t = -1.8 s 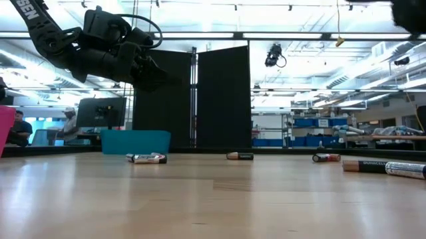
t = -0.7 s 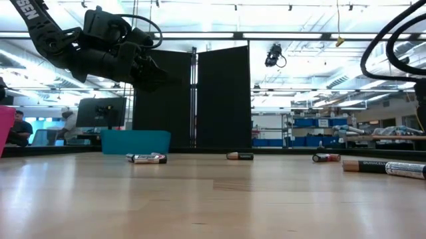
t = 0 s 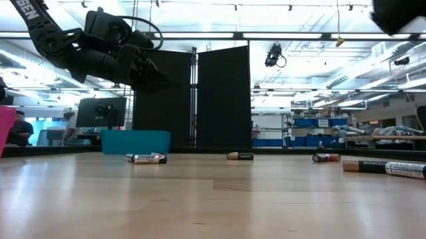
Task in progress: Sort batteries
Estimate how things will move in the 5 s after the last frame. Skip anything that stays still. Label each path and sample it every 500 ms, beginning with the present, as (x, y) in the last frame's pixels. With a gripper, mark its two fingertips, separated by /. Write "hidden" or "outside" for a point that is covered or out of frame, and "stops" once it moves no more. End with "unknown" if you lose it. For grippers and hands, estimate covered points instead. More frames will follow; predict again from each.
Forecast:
red-tipped silver battery: (156, 157) (156, 157) (156, 157) (156, 157) (156, 157) (156, 157) (154, 157) (145, 132) (68, 64) hidden hidden
red and black MAX battery: (134, 158) (134, 158) (134, 158) (134, 158) (134, 158) (134, 158) (134, 158) (122, 158) stops
robot's left gripper: (180, 84)/(180, 84) (180, 85)/(180, 85) (176, 92)/(176, 92) (158, 113)/(158, 113) (158, 130)/(154, 130) (161, 149)/(150, 151) (156, 164)/(147, 166) (146, 136)/(143, 136) (77, 70)/(72, 67) outside outside
robot's right gripper: outside (350, 106)/(352, 107) (292, 124)/(292, 125) (283, 119)/(284, 120) (279, 116)/(279, 117) (279, 116)/(279, 117) (279, 116)/(279, 117) (278, 116)/(278, 116) (271, 110)/(271, 111) (265, 107)/(265, 108) (265, 108)/(265, 108)

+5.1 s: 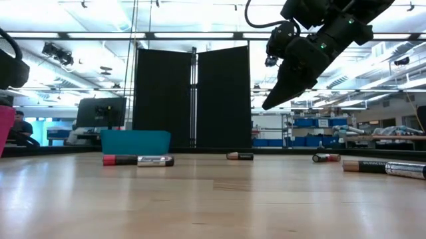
silver Energizer battery: (409, 171) (409, 171) (409, 171) (409, 171) (409, 171) (409, 171) (409, 171) (409, 169) (412, 161) (415, 152) hidden
robot's left gripper: outside outside (22, 96)/(21, 96) (109, 115)/(107, 114) (188, 113)/(187, 113) (202, 93)/(202, 93) (197, 98)/(197, 98) (197, 98)/(197, 98) (197, 99)/(197, 99) (198, 99)/(197, 99) (199, 95)/(199, 95)
robot's right gripper: (265, 108)/(265, 108) (265, 108)/(265, 108) (265, 108)/(265, 108) (264, 107)/(264, 108) (294, 119)/(294, 120) (316, 107)/(316, 108) (332, 119)/(332, 121) (367, 137)/(370, 144) (408, 175)/(414, 177) (416, 180)/(416, 180) outside

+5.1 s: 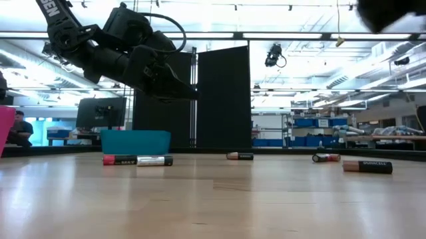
copper and black battery: (329, 157) (329, 157) (329, 157) (329, 157) (329, 157) (329, 157) (329, 157) (329, 157) (333, 157) (338, 157) (311, 125)
robot's left gripper: (199, 96)/(199, 96) (199, 96)/(199, 96) (199, 96)/(199, 96) (199, 97)/(199, 96) (199, 96)/(199, 96) (199, 96)/(199, 96) (199, 97)/(199, 96) (199, 97)/(199, 96) (199, 97)/(199, 96) (200, 97)/(200, 97) (210, 83)/(210, 83)
robot's right gripper: outside outside outside outside (394, 83)/(400, 85) (312, 116)/(318, 117) (316, 139)/(324, 140) (319, 151)/(326, 152) (325, 158)/(333, 158) (331, 160)/(334, 160) (285, 120)/(286, 121)

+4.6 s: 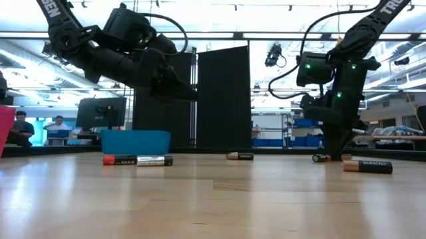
copper and black battery: (339, 157) (304, 117) (270, 76) (243, 43) (244, 38) (244, 37) (238, 36) (207, 32) (188, 29) hidden hidden
robot's left gripper: (201, 98)/(201, 98) (212, 83)/(212, 82) (223, 66)/(222, 58) (240, 53)/(237, 41) (246, 41)/(244, 29) (255, 40)/(254, 33) (254, 38)/(254, 35) (238, 41)/(237, 38) (151, 57)/(146, 54) outside outside
robot's right gripper: (331, 160)/(333, 160) (267, 102)/(268, 104) (239, 48)/(239, 51) (238, 33)/(239, 37) (239, 27)/(239, 31) (239, 26)/(239, 30) (239, 26)/(239, 34) (247, 6)/(247, 17) (246, 30)/(247, 36) (247, 54)/(248, 54) (248, 57)/(248, 57)

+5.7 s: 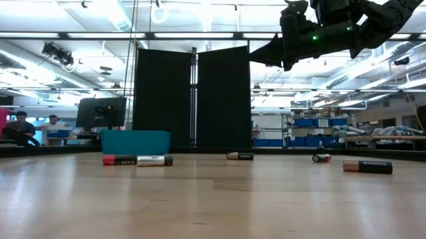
robot's left gripper: outside outside (36, 75)/(35, 75) (114, 126)/(114, 126) (123, 134)/(121, 133) (126, 144)/(122, 140) (124, 159)/(120, 157) (132, 162)/(129, 164) (161, 106)/(161, 107) (143, 133)/(144, 133) (147, 146)/(148, 147)
robot's right gripper: (248, 57)/(248, 58) (248, 57)/(248, 58) (248, 61)/(249, 61) (258, 81)/(259, 82) (264, 80)/(264, 80) (265, 78)/(265, 79) (264, 80)/(265, 80) (264, 80)/(265, 80) (265, 80)/(265, 80) (265, 80)/(265, 80) (266, 84)/(267, 84)

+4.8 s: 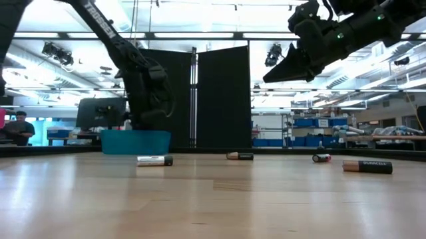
copper and black battery: (238, 156) (238, 156) (238, 156) (238, 156) (238, 156) (238, 156) (238, 156) (237, 156) (234, 153) (242, 130) (315, 83)
robot's left gripper: (147, 142)/(148, 142) (147, 147)/(149, 147) (151, 131)/(153, 131) (156, 123)/(158, 124) (183, 81)/(183, 81) (170, 61)/(170, 61) (167, 68)/(167, 68) (167, 72)/(167, 72) (167, 74)/(167, 74) (167, 73)/(167, 73) (167, 67)/(167, 67)
robot's right gripper: (265, 80)/(265, 81) (268, 86)/(268, 86) (268, 86)/(268, 86) (267, 86)/(268, 87) (262, 95)/(262, 95) (238, 113)/(239, 114) (233, 129)/(231, 127) (241, 155)/(233, 151) (240, 159)/(236, 157) (238, 129)/(237, 129) (327, 82)/(329, 82)

